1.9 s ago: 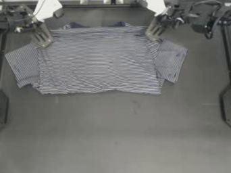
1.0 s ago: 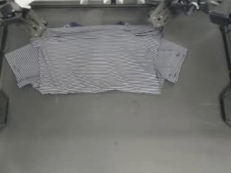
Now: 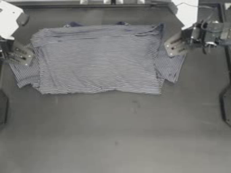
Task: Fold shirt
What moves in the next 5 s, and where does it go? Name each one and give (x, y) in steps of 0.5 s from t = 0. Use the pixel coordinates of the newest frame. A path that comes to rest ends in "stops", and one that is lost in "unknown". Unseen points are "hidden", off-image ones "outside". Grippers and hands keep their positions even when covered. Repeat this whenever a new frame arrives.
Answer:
robot's left gripper: (21, 47) (17, 59) (19, 62) (22, 62) (24, 64) (24, 64) (26, 65) (27, 65) (29, 64) (27, 59) (25, 58)
robot's right gripper: (175, 42) (179, 51) (180, 50) (175, 53) (174, 53) (174, 53) (173, 53) (173, 52) (173, 55) (172, 59) (170, 61)

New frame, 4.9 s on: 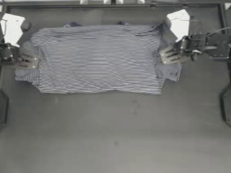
robot's left gripper: (25, 58) (32, 56) (40, 48) (55, 46) (70, 50) (81, 55) (87, 52) (88, 47) (86, 40) (74, 48) (72, 66)
robot's right gripper: (171, 62) (163, 57) (152, 44) (135, 42) (122, 45) (119, 47) (117, 45) (118, 42) (120, 36) (128, 38) (129, 52)

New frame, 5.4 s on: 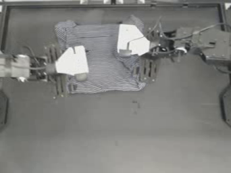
navy and white striped shirt: (102, 57) (102, 57) (102, 57) (102, 57) (102, 57) (102, 57) (101, 56) (101, 56) (104, 60) (108, 70) (109, 80)
robot's left gripper: (74, 75) (72, 81) (74, 85) (74, 85) (75, 84) (75, 83) (74, 83) (74, 83) (75, 85) (74, 97) (77, 106)
robot's right gripper: (131, 62) (132, 76) (131, 80) (131, 81) (131, 84) (131, 84) (131, 82) (134, 85) (134, 91) (140, 96) (149, 108)

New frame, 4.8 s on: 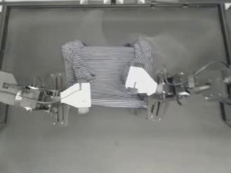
navy and white striped shirt: (108, 75) (111, 85) (114, 94) (114, 93) (114, 89) (115, 87) (115, 85) stops
robot's left gripper: (74, 102) (81, 112) (78, 125) (77, 111) (77, 87) (76, 73) (78, 69) (80, 70) (84, 64) (84, 51) (91, 52)
robot's right gripper: (144, 102) (154, 115) (153, 120) (153, 103) (155, 81) (153, 70) (153, 66) (150, 68) (151, 63) (152, 55) (159, 70)

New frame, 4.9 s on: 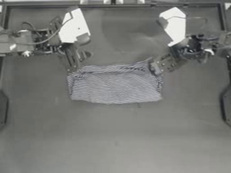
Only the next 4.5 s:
navy and white striped shirt: (115, 83) (115, 83) (115, 83) (115, 83) (114, 83) (113, 82) (115, 82) (117, 81) (121, 79) (127, 78)
robot's left gripper: (88, 49) (97, 56) (98, 57) (99, 60) (98, 61) (95, 63) (102, 72) (114, 80) (119, 83) (130, 82)
robot's right gripper: (156, 65) (162, 77) (161, 79) (158, 81) (153, 81) (152, 83) (155, 84) (154, 81) (157, 78) (154, 72)

